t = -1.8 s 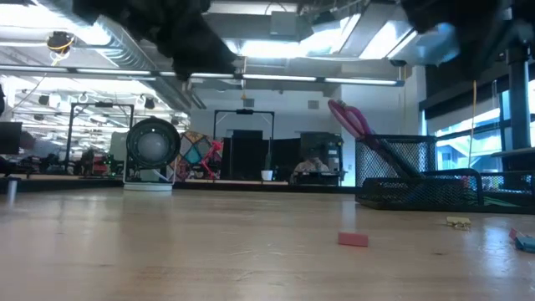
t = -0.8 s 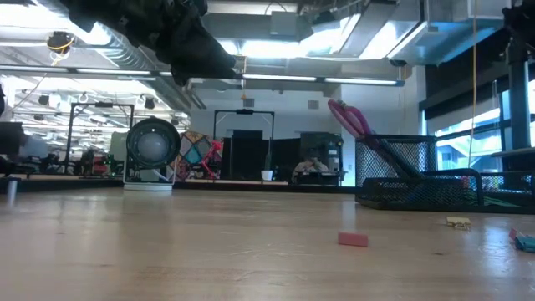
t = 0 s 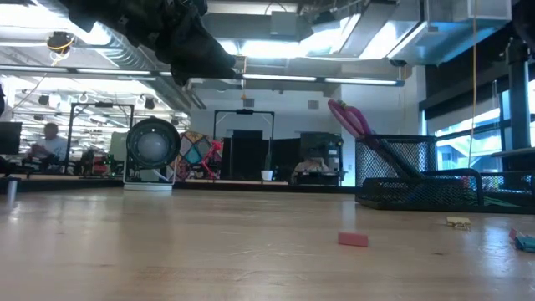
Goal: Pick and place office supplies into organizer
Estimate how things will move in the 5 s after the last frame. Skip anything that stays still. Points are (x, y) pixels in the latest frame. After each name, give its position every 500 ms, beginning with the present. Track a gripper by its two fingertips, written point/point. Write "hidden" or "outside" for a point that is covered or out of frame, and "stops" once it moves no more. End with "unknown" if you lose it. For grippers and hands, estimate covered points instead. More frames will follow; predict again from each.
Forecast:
robot's right gripper: outside outside outside outside outside outside outside (497, 143)/(495, 144) (409, 151)/(411, 150) (405, 167)/(408, 165) (404, 167)/(409, 165)

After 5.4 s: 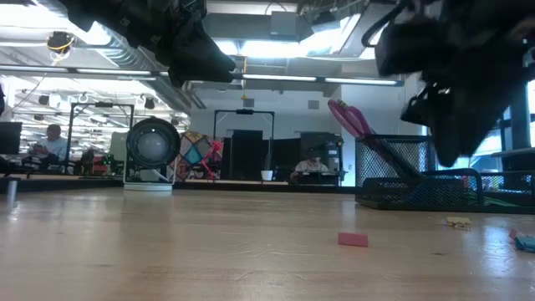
robot's left gripper: (233, 79)/(234, 70) (232, 80)/(234, 70) (232, 81)/(235, 73) (230, 88)/(234, 81) (233, 106)/(236, 101) (234, 107)/(238, 101) (235, 106)/(239, 100) (238, 101)/(242, 95) stops
robot's right gripper: (452, 162)/(438, 170) (464, 155)/(431, 158) (453, 162)/(417, 157) (473, 203)/(430, 195) (481, 236)/(436, 226) (482, 247)/(458, 242) (443, 214)/(431, 211) (392, 158)/(388, 156) (404, 171)/(399, 168) stops

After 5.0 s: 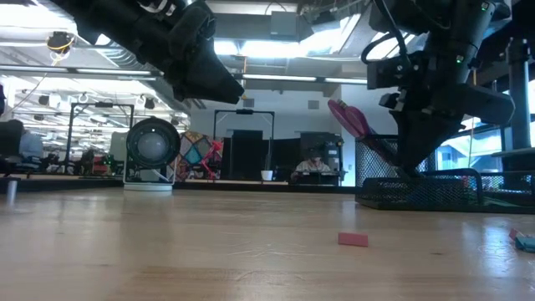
robot's right gripper: (404, 171)/(399, 168) (404, 171)/(399, 168) (406, 172)/(398, 167) (405, 148)/(389, 147) (448, 91)/(445, 117) (488, 165)/(482, 170) (496, 196)/(495, 196) (499, 196)/(496, 196) (514, 226)/(509, 219) (529, 251)/(520, 240) outside/(532, 244)

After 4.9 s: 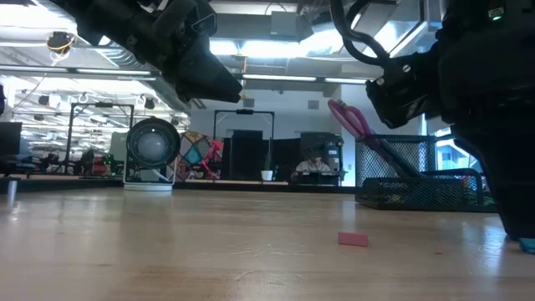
robot's right gripper: outside/(529, 243) outside (473, 170)/(472, 169) (395, 166)/(397, 164) (399, 182)/(401, 179) (396, 185)/(403, 177) (411, 128)/(399, 132) outside/(487, 139) outside/(521, 212) outside/(489, 232) outside/(533, 274)

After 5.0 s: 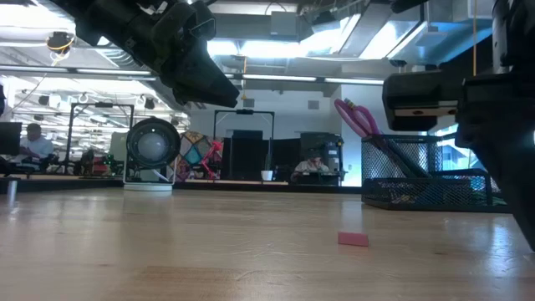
robot's right gripper: outside/(533, 274) outside (455, 184)/(440, 181) (415, 141)/(408, 139) (426, 179)/(421, 175) (422, 184)/(417, 180) (422, 182)/(410, 174) (325, 58)/(307, 66) (330, 67)/(289, 71) (376, 201)/(321, 190) (363, 213)/(312, 198)

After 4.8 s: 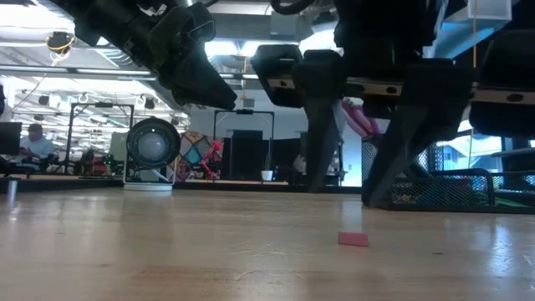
robot's left gripper: (234, 107)/(235, 101) (234, 107)/(235, 101) (234, 108)/(235, 101) (234, 108)/(235, 101) (234, 108)/(235, 101) (234, 108)/(235, 101) (234, 108)/(235, 101) (235, 107)/(236, 99) (234, 107)/(236, 99) (234, 107)/(236, 100) (233, 81)/(233, 71)
robot's right gripper: (361, 204)/(310, 190) (361, 219)/(309, 203) (372, 255)/(317, 238) (403, 278)/(347, 262) (399, 279)/(345, 264) (376, 273)/(357, 267) (328, 148)/(324, 149) (400, 133)/(401, 133) (408, 178)/(410, 177) (411, 184)/(415, 181) (394, 135)/(402, 134)

